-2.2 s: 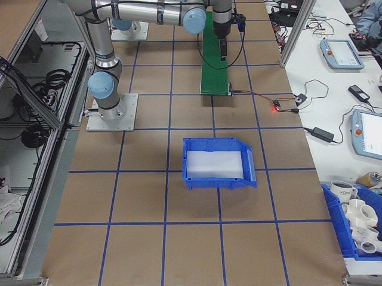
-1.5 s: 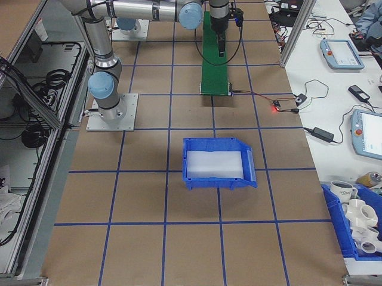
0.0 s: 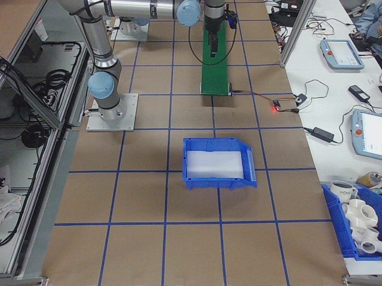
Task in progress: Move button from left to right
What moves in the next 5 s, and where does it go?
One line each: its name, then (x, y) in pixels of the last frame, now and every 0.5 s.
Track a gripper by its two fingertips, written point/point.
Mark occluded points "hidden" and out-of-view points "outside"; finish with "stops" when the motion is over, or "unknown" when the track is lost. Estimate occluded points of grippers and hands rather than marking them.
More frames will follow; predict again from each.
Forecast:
robot's left gripper: outside outside outside outside/(202, 1) (204, 0)/(204, 0) outside outside outside (217, 3)/(217, 3) (218, 8)/(218, 8) (219, 9)/(219, 9)
robot's right gripper: (210, 45)/(212, 57) (202, 45)/(204, 57) (210, 45)/(212, 57) (217, 45)/(219, 57) (217, 44)/(219, 56) (217, 45)/(219, 57) (217, 46)/(219, 58) (218, 46)/(220, 59) (221, 45)/(224, 58) (227, 49)/(229, 62) (227, 51)/(230, 64)

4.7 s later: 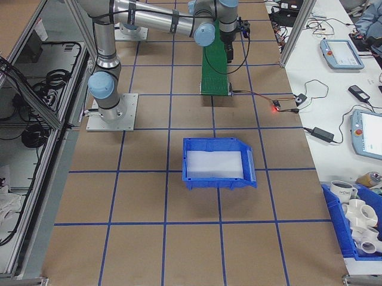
robot's left gripper: (219, 8)/(219, 8) (218, 9)/(218, 9) (218, 11)/(218, 11) (219, 8)/(218, 15) (220, 7)/(219, 14) outside/(211, 5) outside outside stops
robot's right gripper: (227, 50)/(229, 62) (227, 52)/(230, 65) (228, 53)/(230, 66) (227, 54)/(229, 67) (227, 54)/(229, 67) (227, 52)/(229, 65) (228, 50)/(230, 64) (228, 51)/(229, 65) (227, 54)/(227, 68) (226, 54)/(226, 68) (225, 55)/(224, 69)

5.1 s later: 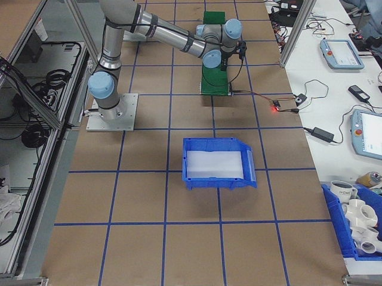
green push button: hidden hidden (216, 76) (222, 75) (228, 73) (231, 83) (227, 115) (223, 145) (220, 157) stops
robot's right gripper: (224, 55)/(223, 69) (223, 58)/(222, 70) (218, 75)/(218, 76) (220, 77)/(220, 77) (229, 75)/(229, 75) (238, 95)/(238, 95) (233, 125)/(233, 125) (226, 145)/(226, 145) (223, 156)/(223, 160) (222, 152)/(222, 169) (221, 151)/(222, 168)

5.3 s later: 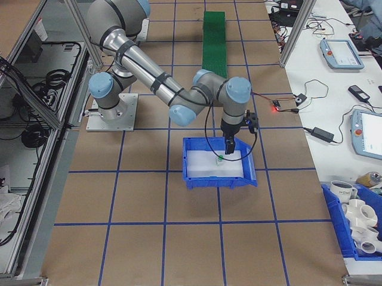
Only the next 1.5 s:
robot's right gripper: (224, 143)/(226, 160) (231, 89)/(232, 103) (227, 41)/(228, 53) (222, 30)/(223, 42)

